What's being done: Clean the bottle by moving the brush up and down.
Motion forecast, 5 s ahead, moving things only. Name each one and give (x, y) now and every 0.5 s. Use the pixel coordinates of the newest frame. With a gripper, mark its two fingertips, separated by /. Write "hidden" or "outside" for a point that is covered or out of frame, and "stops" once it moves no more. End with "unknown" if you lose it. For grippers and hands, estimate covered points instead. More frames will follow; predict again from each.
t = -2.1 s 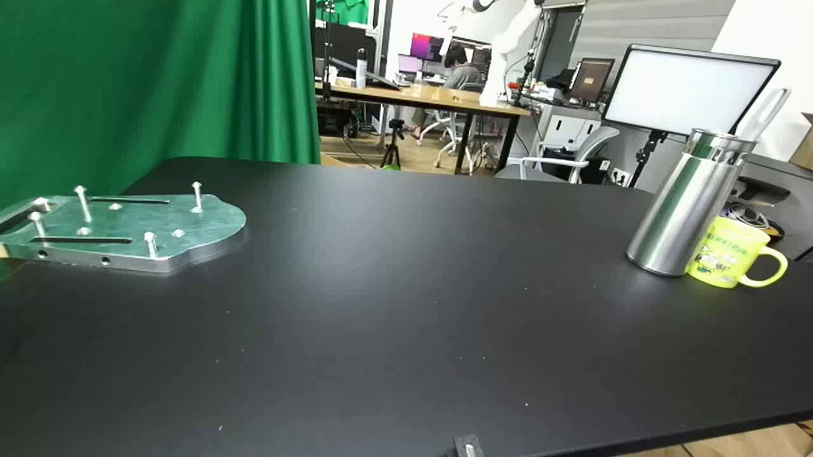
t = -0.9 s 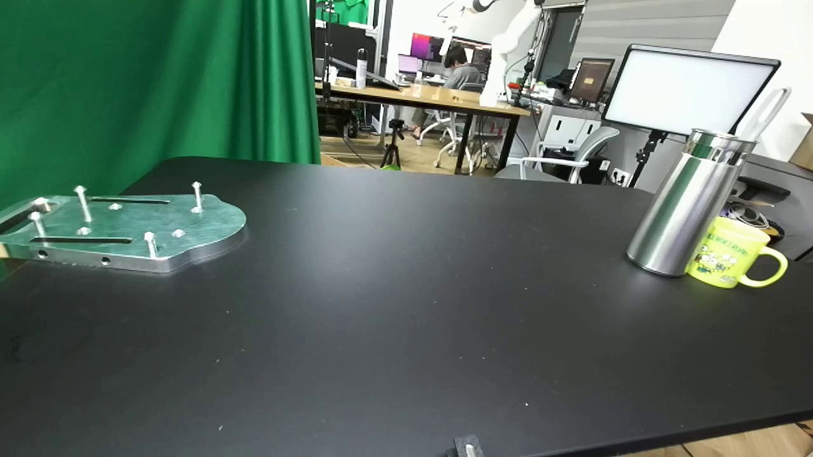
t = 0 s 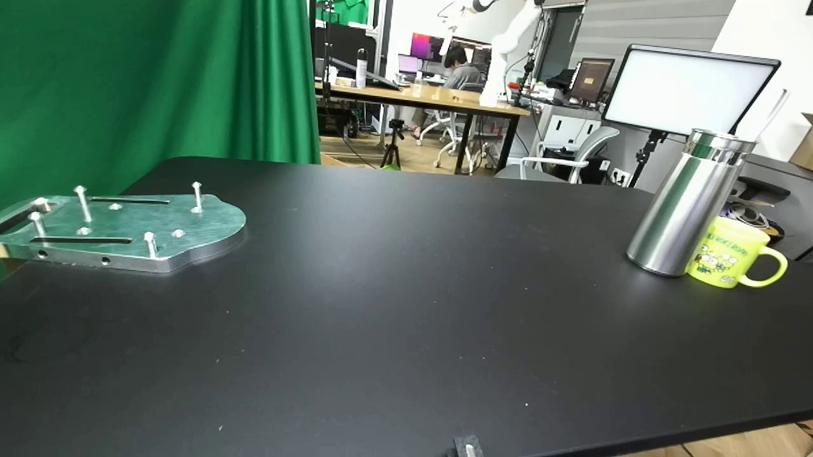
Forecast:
white bottle brush: (725, 169) (725, 169) (725, 169) (725, 169) (725, 169) (724, 169) (719, 164) (735, 131) (758, 89) (743, 122) (725, 153)
gripper: outside (803, 20)/outside (801, 58)/outside (788, 92)/(807, 94) (770, 107)/(787, 113) (763, 129)/(770, 132) (759, 129)/(761, 130) (772, 85)/(776, 86) (812, 21)/outside (789, 77)/(792, 78) (764, 125)/(767, 126)

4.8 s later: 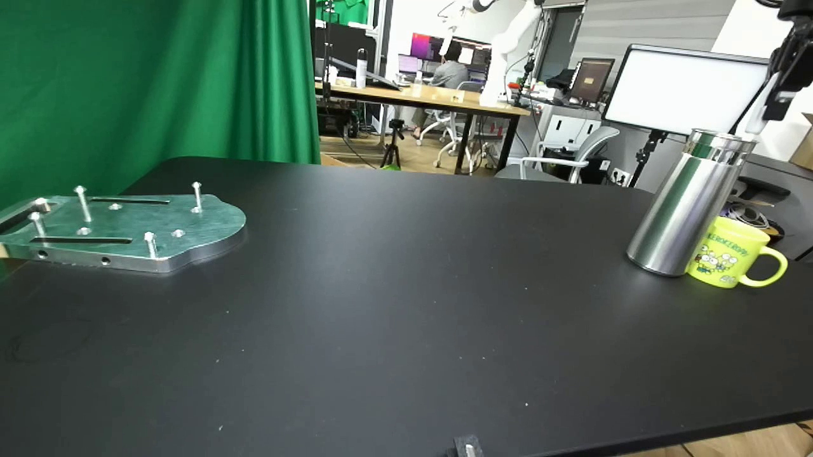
white bottle brush: (724, 163) (726, 139) (725, 142) (723, 148) (716, 156) (730, 108) (732, 104) (724, 131) (715, 159) (717, 155) (722, 139)
gripper: (768, 120)/(772, 121) (771, 98)/(775, 98) outside (778, 81)/(782, 82) (752, 120)/(756, 122) (763, 64)/(768, 65) (790, 26)/(795, 27) (777, 83)/(780, 83) (754, 129)/(757, 130) (759, 96)/(762, 97) (798, 30)/(801, 30)

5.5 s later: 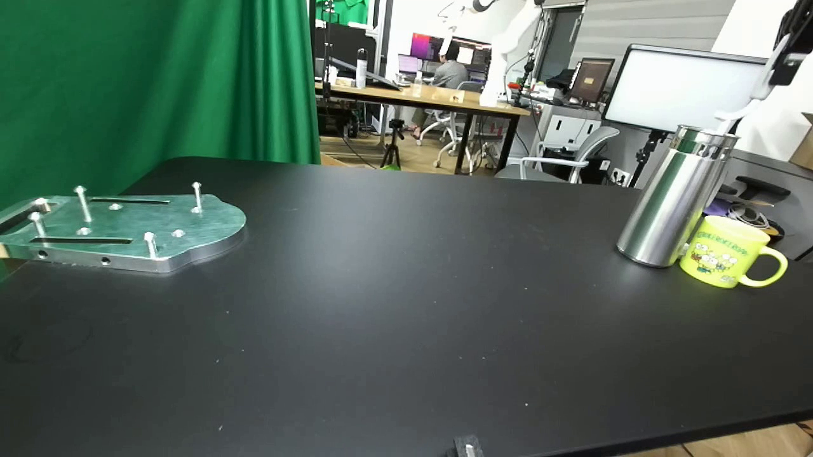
white bottle brush: (727, 124) (714, 158) (722, 142) (731, 122) (741, 105) (750, 90) (760, 74) (747, 99) (729, 135) (714, 166) (713, 166)
gripper: (775, 85)/(779, 85) (756, 122)/(759, 122) (791, 51)/(795, 51) (801, 33)/(805, 33) (761, 116)/(765, 117) (757, 115)/(761, 116) (801, 35)/(806, 35) (809, 28)/outside (777, 96)/(782, 96) (774, 97)/(793, 96) (812, 37)/outside

